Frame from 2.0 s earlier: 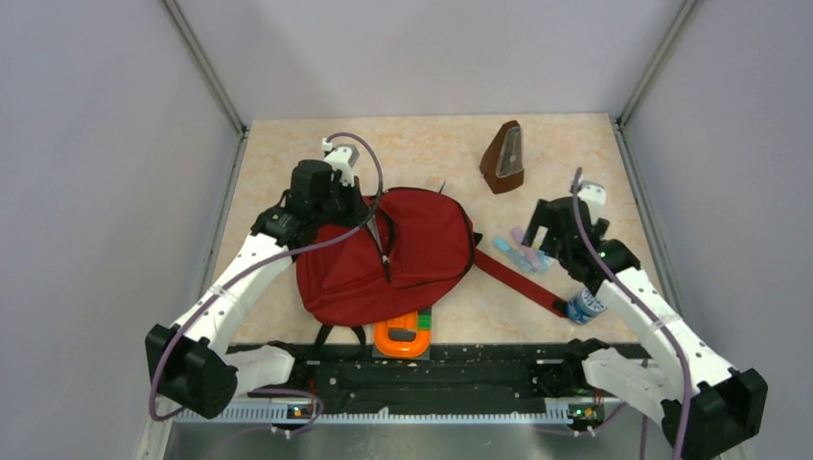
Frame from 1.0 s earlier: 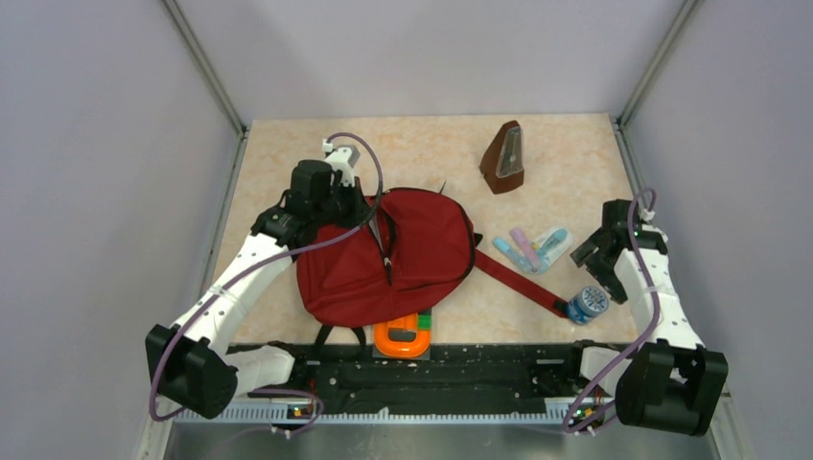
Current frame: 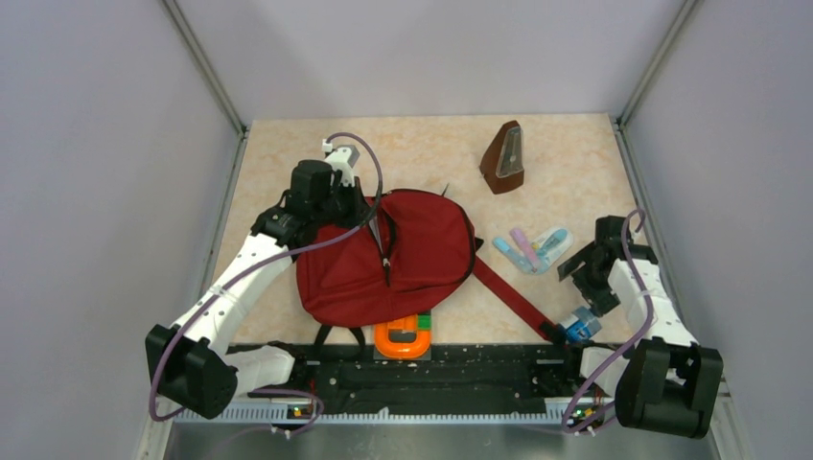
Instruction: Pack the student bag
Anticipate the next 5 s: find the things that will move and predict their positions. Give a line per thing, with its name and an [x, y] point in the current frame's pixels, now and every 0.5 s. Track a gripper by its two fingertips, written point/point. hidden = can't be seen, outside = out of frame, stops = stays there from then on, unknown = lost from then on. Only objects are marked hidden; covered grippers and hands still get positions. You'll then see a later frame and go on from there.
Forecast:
small blue jar: [581, 325] [581, 324] [581, 324] [581, 326] [574, 315] [513, 277] [435, 230] [389, 233] [377, 239] stops
robot's right gripper: [564, 282]/[588, 309] [570, 259]/[595, 289] [599, 266]/[624, 298] [576, 306]/[598, 338] [569, 306]/[584, 329] [559, 245]/[574, 264] [429, 203]/[445, 206] [371, 224]/[386, 223] [350, 236]/[365, 230] [366, 227]/[387, 218] [383, 232]/[400, 228]

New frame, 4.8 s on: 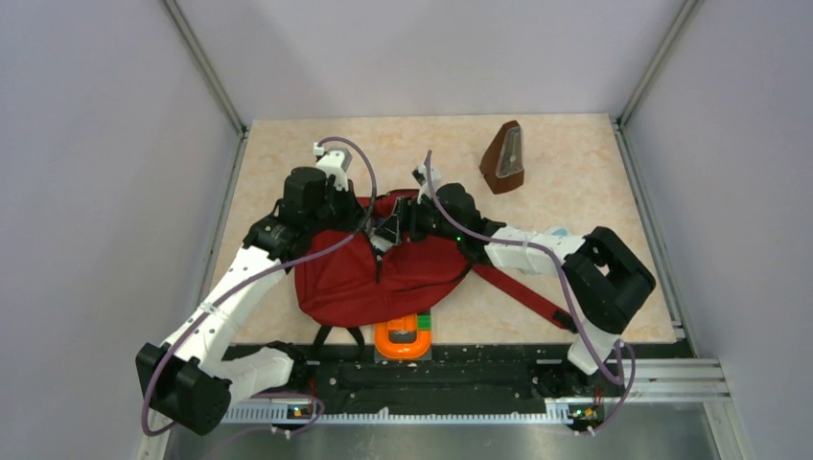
small blue jar: [384, 236] [380, 238] hidden [370, 247] stops
robot's right gripper: [375, 231]/[393, 225] [384, 230]/[391, 228] [345, 252]/[349, 250] [361, 249]/[373, 243] [418, 210]/[449, 201] [540, 233]/[577, 243] [545, 242]/[575, 250] [551, 238]/[567, 243] [552, 236]/[561, 239] [566, 229]/[573, 231] [587, 212]/[594, 214]

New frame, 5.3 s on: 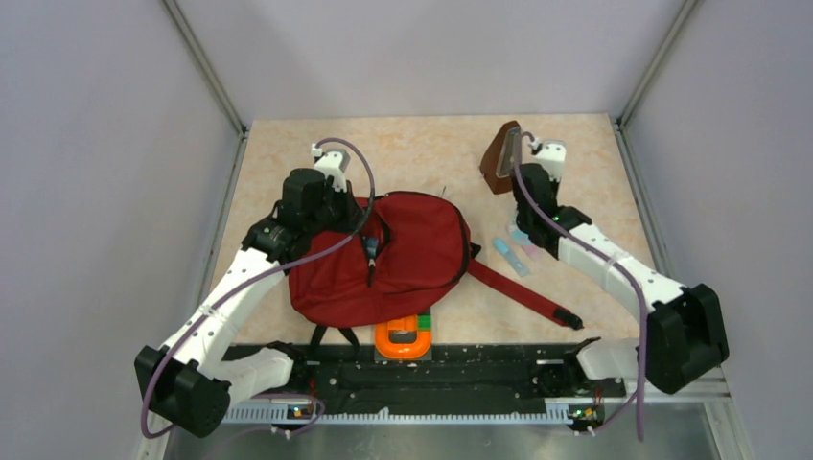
light blue correction tape pack: [522, 233] [402, 220] [388, 247] [378, 239] [370, 236] [363, 234] [368, 234] stops
robot's left gripper: [364, 213]/[364, 213] [365, 213]/[365, 213] [361, 213]/[361, 213] [364, 215]/[364, 215] [359, 212]/[359, 212] [343, 216]/[343, 216] [328, 234]/[342, 232] [333, 239]/[355, 236] [340, 239]/[351, 237] [346, 239]/[346, 239] [347, 239]/[347, 239]
robot's right gripper: [535, 191]/[543, 192] [396, 201]/[402, 200] [377, 232]/[382, 230] [364, 217]/[370, 215] [357, 208]/[363, 207] [347, 203]/[353, 202] [344, 208]/[367, 203] [363, 223]/[394, 213] [390, 244]/[418, 238] [384, 233]/[406, 236] [382, 235]/[395, 240]

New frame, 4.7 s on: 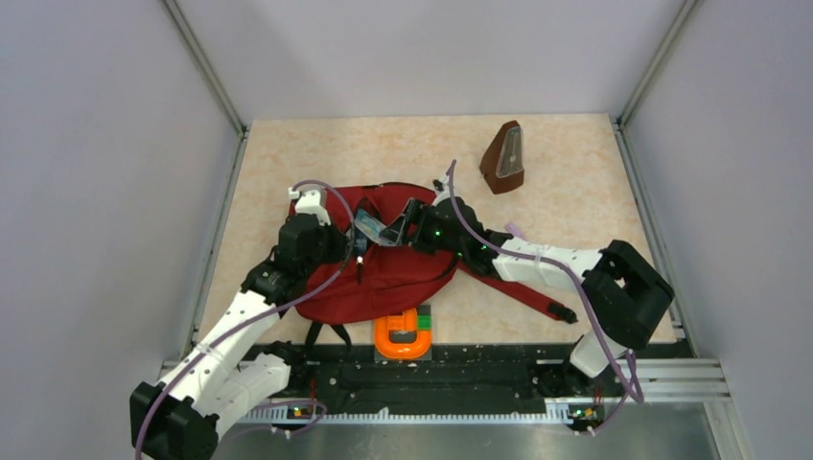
robot's right gripper: [382, 233]/[402, 238] [384, 241]/[388, 242] [373, 226]/[375, 227] [395, 224]/[416, 230] [388, 231]/[401, 246] [383, 245]/[392, 258] [384, 231]/[385, 232] [354, 219]/[354, 219] [356, 225]/[362, 226] [363, 219]/[388, 216] [459, 212]/[488, 209]

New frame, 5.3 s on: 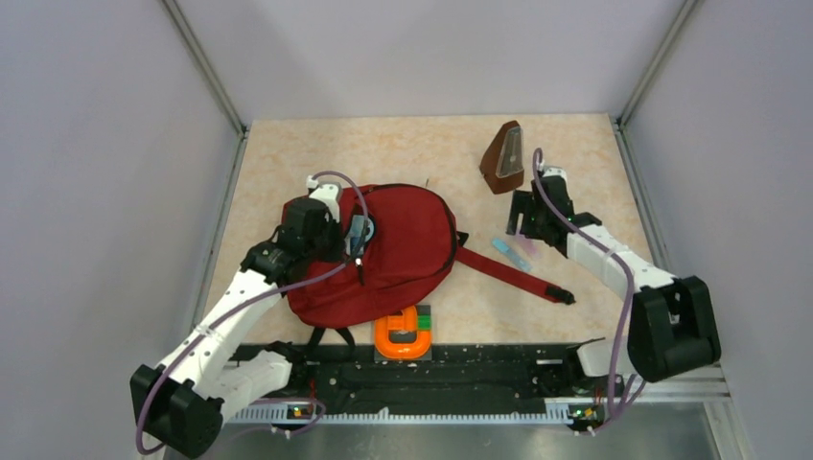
pink highlighter: [522, 239] [522, 239] [527, 231] [496, 223] [411, 234] [365, 243] [359, 238] [352, 229] stops
robot's right gripper: [512, 225]/[540, 229] [517, 244]/[533, 244] [530, 243]/[531, 243] [514, 218]/[516, 218] [402, 237]/[404, 237] [366, 247]/[367, 246] [347, 238]/[348, 237] [343, 224]/[344, 223] [341, 226]/[351, 218] [385, 233]/[406, 215] [491, 241]/[519, 239]

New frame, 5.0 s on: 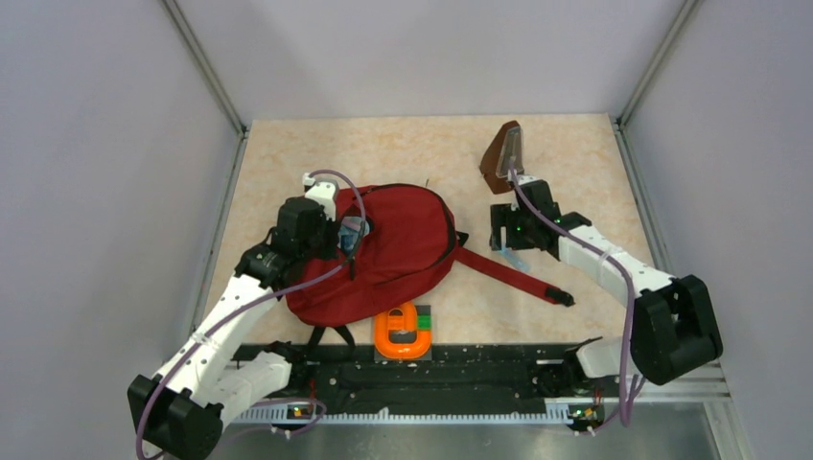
blue highlighter: [508, 255] [508, 255] [509, 241] [472, 208] [401, 207] [376, 226] [363, 229] hidden hidden hidden hidden
robot's left gripper: [336, 239]/[336, 239] [336, 239]/[336, 239] [334, 240]/[334, 240] [337, 241]/[337, 241] [349, 241]/[349, 241] [350, 245]/[350, 245] [352, 247]/[352, 247] [355, 246]/[355, 246] [336, 256]/[361, 253] [338, 288]/[363, 282] [357, 291]/[371, 285]
robot's right gripper: [492, 242]/[519, 240] [501, 257]/[525, 256] [515, 254]/[517, 254] [480, 202]/[483, 202] [390, 207]/[392, 206] [372, 248]/[374, 247] [352, 227]/[354, 226] [340, 223]/[353, 220] [355, 223]/[376, 216] [388, 234]/[411, 226] [399, 244]/[421, 237]

